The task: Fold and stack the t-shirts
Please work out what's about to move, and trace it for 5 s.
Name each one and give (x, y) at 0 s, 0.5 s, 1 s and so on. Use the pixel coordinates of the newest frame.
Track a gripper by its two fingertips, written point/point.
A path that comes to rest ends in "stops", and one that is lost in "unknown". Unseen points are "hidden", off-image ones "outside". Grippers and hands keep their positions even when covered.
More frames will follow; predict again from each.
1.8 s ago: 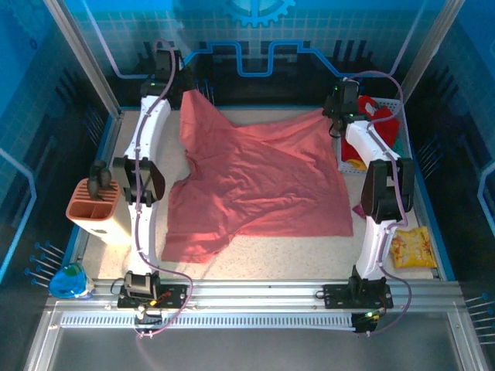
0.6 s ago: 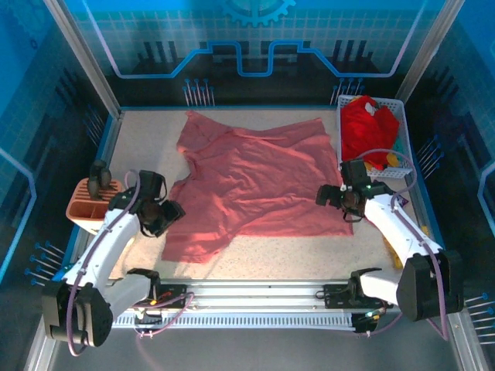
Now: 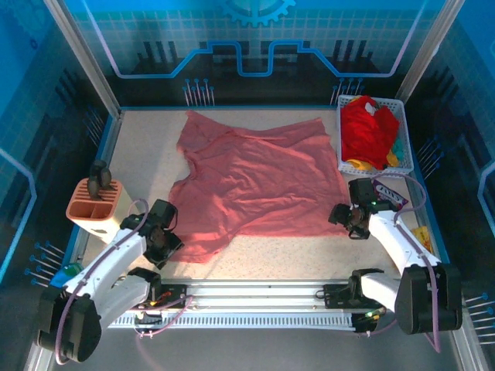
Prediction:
coral red t-shirt: (254, 185) (254, 185) (254, 185) (254, 184) (251, 158) (255, 155) (256, 184) (243, 194) (243, 196) (243, 187) (243, 193)
robot's left gripper: (166, 261)/(177, 251) (162, 265)/(175, 253) (167, 261)/(178, 252) (174, 240)/(174, 239) (165, 158)/(166, 158) (139, 122)/(140, 122) (91, 105)/(92, 105) (138, 67)/(139, 67) (168, 96)/(168, 96) (171, 119)/(171, 119) (164, 145)/(165, 145)
robot's right gripper: (336, 219)/(356, 229) (333, 223)/(347, 230) (334, 222)/(344, 226) (336, 219)/(337, 220) (350, 155)/(350, 155) (373, 127)/(374, 127) (397, 131)/(398, 131) (355, 112)/(355, 112) (305, 133)/(305, 133) (311, 125)/(311, 125) (313, 140)/(313, 140)

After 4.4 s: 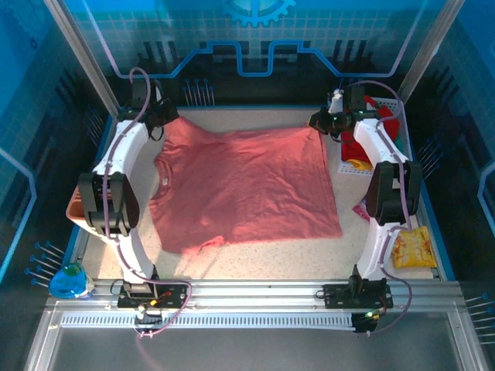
coral red t-shirt: (243, 186) (243, 192) stops
robot's left gripper: (171, 112)/(172, 112) (166, 143)/(166, 143) (162, 163)/(162, 162) (163, 178)/(163, 178) (156, 190)/(166, 183) (170, 163)/(179, 157) (180, 168)/(188, 163) (187, 146)/(194, 141) (187, 143)/(196, 138) (172, 203)/(183, 196) (179, 256)/(189, 248)
robot's right gripper: (309, 125)/(309, 125) (313, 138)/(313, 138) (316, 149)/(317, 149) (317, 155)/(319, 156) (311, 153)/(325, 158) (300, 145)/(318, 149) (297, 160)/(312, 164) (298, 148)/(311, 153) (299, 145)/(316, 151) (292, 167)/(318, 172) (307, 208)/(334, 214)

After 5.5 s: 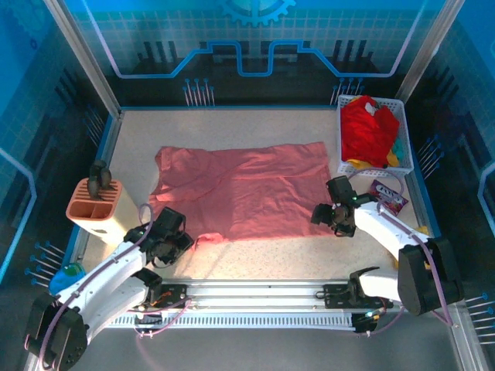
robot's left gripper: (179, 253)/(188, 245) (179, 246)/(184, 241) (180, 223)/(181, 223) (184, 200)/(193, 196) (183, 210)/(191, 206) (190, 221)/(198, 217) (192, 218)/(197, 216) (179, 204)/(179, 204) (180, 182)/(180, 181) (176, 180)/(183, 174) (174, 184)/(183, 176)
robot's right gripper: (318, 220)/(340, 228) (325, 225)/(343, 232) (329, 225)/(331, 226) (328, 208)/(328, 208) stops

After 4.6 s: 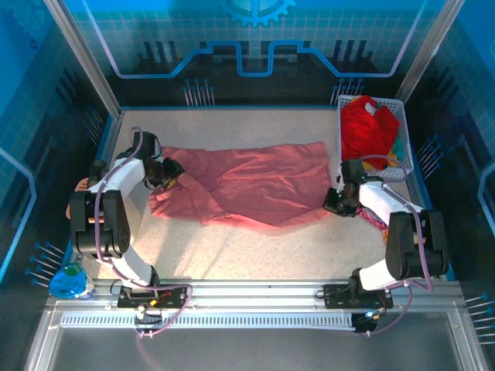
robot's left gripper: (175, 181)/(182, 174) (175, 184)/(183, 177) (176, 179)/(184, 173) (178, 179)/(184, 174) (180, 181)/(184, 177) (179, 181)/(179, 180) (163, 203)/(163, 203) (161, 206)/(162, 205) (162, 175)/(163, 175) (160, 159)/(160, 159) (162, 158)/(163, 157)
robot's right gripper: (328, 209)/(328, 210) (327, 210)/(327, 210) (326, 210)/(326, 210) (326, 210)/(326, 211) (326, 210)/(326, 210) (326, 209)/(326, 209) (329, 207)/(330, 208) (330, 211)/(330, 211) (328, 197)/(328, 197) (324, 184)/(324, 184) (319, 176)/(326, 185)

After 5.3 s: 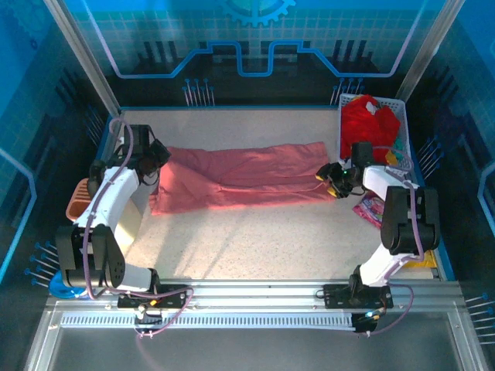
robot's left gripper: (163, 156)/(163, 156) (164, 158)/(164, 158) (163, 158)/(164, 157) (164, 157)/(164, 157) (167, 151)/(168, 151) (167, 153)/(174, 147) (186, 179)/(196, 171) (191, 198)/(201, 189) (196, 196)/(200, 192) (200, 180)/(200, 180) (209, 162)/(210, 161)
robot's right gripper: (318, 177)/(327, 189) (311, 178)/(322, 187) (307, 180)/(318, 187) (304, 165)/(314, 173) (305, 166)/(316, 173) (305, 168)/(316, 175) (304, 170)/(317, 178) (301, 172)/(315, 180) stops

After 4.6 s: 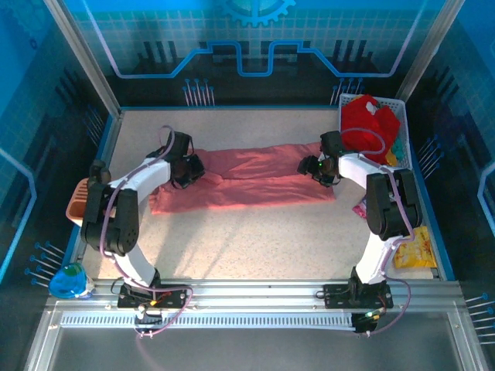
coral red t-shirt: (241, 177) (241, 177) (241, 177) (243, 175) (245, 173) (247, 178) (249, 192) (249, 195) (248, 195) (253, 192) (263, 185)
robot's left gripper: (201, 175)/(201, 175) (212, 158)/(213, 158) (205, 164)/(215, 161) (188, 185)/(197, 181) (190, 187)/(197, 183) (208, 166)/(216, 163) (236, 158)/(244, 156) (228, 146)/(238, 145) (202, 175)/(214, 172) (205, 205)/(217, 202) (222, 223)/(233, 221)
robot's right gripper: (301, 172)/(316, 180) (302, 174)/(317, 181) (303, 175)/(318, 182) (288, 149)/(303, 153) (282, 164)/(297, 166) (272, 193)/(287, 196) (226, 222)/(241, 225) (243, 197)/(260, 199) (240, 162)/(256, 162) (239, 161)/(253, 160) (258, 147)/(273, 147)

